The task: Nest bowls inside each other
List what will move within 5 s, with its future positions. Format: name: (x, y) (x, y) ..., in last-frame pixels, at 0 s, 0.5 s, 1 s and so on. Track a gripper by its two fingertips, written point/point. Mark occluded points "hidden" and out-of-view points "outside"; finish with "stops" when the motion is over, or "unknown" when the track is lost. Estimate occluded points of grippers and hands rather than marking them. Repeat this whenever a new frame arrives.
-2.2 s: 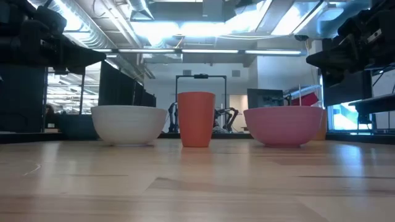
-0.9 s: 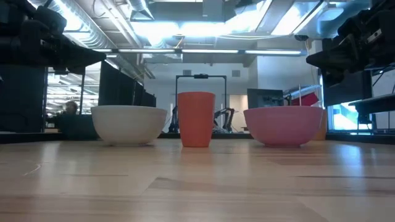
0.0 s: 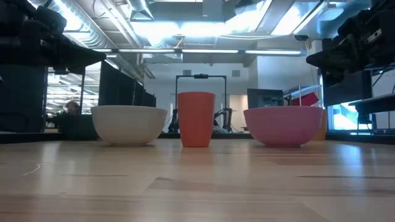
dark blue bowl: (83, 127) (83, 127) (83, 127) (83, 127) (83, 127) (83, 127) (89, 121) (103, 110) (116, 104) (129, 98) (133, 97)
robot's left gripper: (105, 58)/(105, 58) (106, 44)/(106, 44) (99, 24)/(99, 22) (113, 46)/(119, 44) (112, 93)/(118, 94) (102, 113)/(108, 115) (102, 128)/(103, 128) (127, 94)/(127, 94) (128, 58)/(128, 58) (127, 90)/(127, 90) (129, 100)/(129, 100)

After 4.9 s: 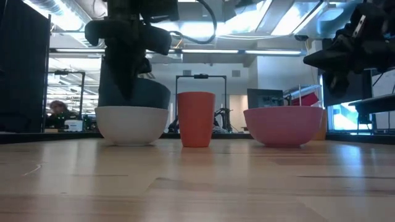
dark blue bowl: (134, 97) (127, 99) (127, 99) (127, 99) (127, 99) (127, 99) (127, 99) (127, 100) (127, 100) (127, 113) (127, 116)
pink bowl: (283, 126) (283, 126) (283, 126) (283, 126) (283, 126) (276, 113) (237, 51) (188, 47) (138, 57) (131, 72) (130, 83)
robot's left gripper: (130, 100)/(130, 100) (132, 86)/(131, 85) (147, 46)/(146, 42) (141, 12)/(142, 11) (122, 0)/outside (122, 0)/outside (122, 0)/outside (119, 2)/(121, 1) stops
robot's right gripper: (305, 56)/(305, 56) (306, 57)/(306, 57) (311, 54)/(311, 54) (297, 77)/(299, 81) (287, 108)/(291, 109) (279, 108)/(281, 110) (250, 73)/(250, 73) (188, 43)/(188, 43) (144, 65)/(144, 65) (142, 79)/(143, 80) (144, 82)/(148, 86)

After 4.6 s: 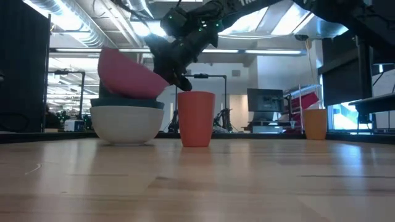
pink bowl: (131, 75) (130, 86) (128, 96) (127, 106) stops
small red bowl: hidden hidden hidden hidden hidden hidden hidden hidden (22, 46) (135, 51) (123, 77)
robot's left gripper: (118, 2)/(120, 1) (118, 2)/(120, 1) (115, 6)/(114, 3) (68, 18)/(59, 9) outside outside outside outside (25, 71)/(25, 71) (125, 53)/(125, 53) (121, 78)/(121, 78)
robot's right gripper: (143, 80)/(144, 81) (143, 84)/(148, 90) (144, 45)/(149, 53) outside outside outside outside outside outside outside outside/(255, 1)

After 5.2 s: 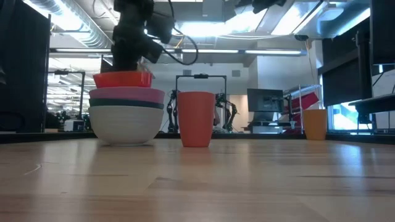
orange cup: (315, 125) (315, 125) (315, 125) (315, 125) (315, 125) (315, 125) (315, 125) (313, 124) (281, 91) (236, 48) (213, 47)
robot's left gripper: (122, 85)/(122, 85) (125, 92)/(125, 91) (118, 84)/(118, 82) (138, 32)/(140, 30) (128, 24)/(130, 22) (124, 25)/(125, 23) (123, 25)/(124, 24) (121, 26)/(121, 25) (120, 27)/(121, 25) (119, 27)/(121, 25) (116, 28)/(118, 26)
robot's right gripper: outside/(255, 2) outside/(257, 1) outside/(257, 4) (281, 21)/(286, 21) (287, 82)/(293, 79) (303, 98)/(309, 95) (303, 108)/(309, 105) (303, 119)/(306, 118) (271, 82)/(271, 82) (232, 29)/(232, 29) (214, 32)/(214, 32)

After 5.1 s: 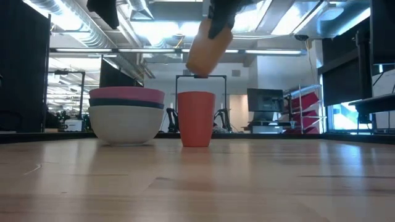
orange cup: (209, 47) (205, 59) (202, 72) (200, 84) (198, 97) (200, 101) (207, 100) (207, 100) (204, 101) (204, 101) (209, 101)
coral red cup: (196, 119) (196, 119) (196, 119) (196, 119) (196, 119) (199, 118) (204, 116) (205, 116) (203, 117) (203, 118) (207, 117)
robot's right gripper: (211, 33)/(211, 33) (205, 44)/(205, 44) (203, 59)/(203, 59) (198, 66)/(198, 68) (188, 70)/(188, 72) (196, 98)/(196, 100) (213, 102)/(213, 102) (211, 95)/(210, 95) (211, 64)/(210, 68) (213, 56)/(209, 61) (209, 59)/(206, 64)

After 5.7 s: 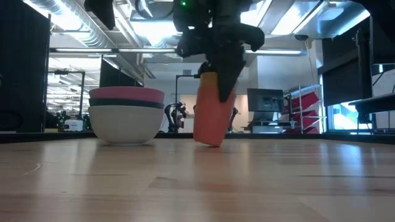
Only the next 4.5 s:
orange cup: (215, 101) (246, 104) (265, 105) (268, 104) stops
coral red cup: (213, 117) (246, 119) (266, 120) (269, 120) stops
robot's left gripper: (111, 29)/(113, 27) (108, 30)/(110, 28) (108, 30)/(110, 27) (109, 29)/(111, 27) (125, 34)/(124, 30) (141, 44)/(135, 37) (130, 83)/(125, 78) (122, 106)/(117, 102) (129, 92)/(125, 88) (122, 106)/(118, 103)
robot's right gripper: (229, 94)/(227, 96) (257, 101)/(257, 101) (273, 104)/(272, 104) (280, 101)/(275, 103) (253, 40)/(251, 43) outside outside outside stops

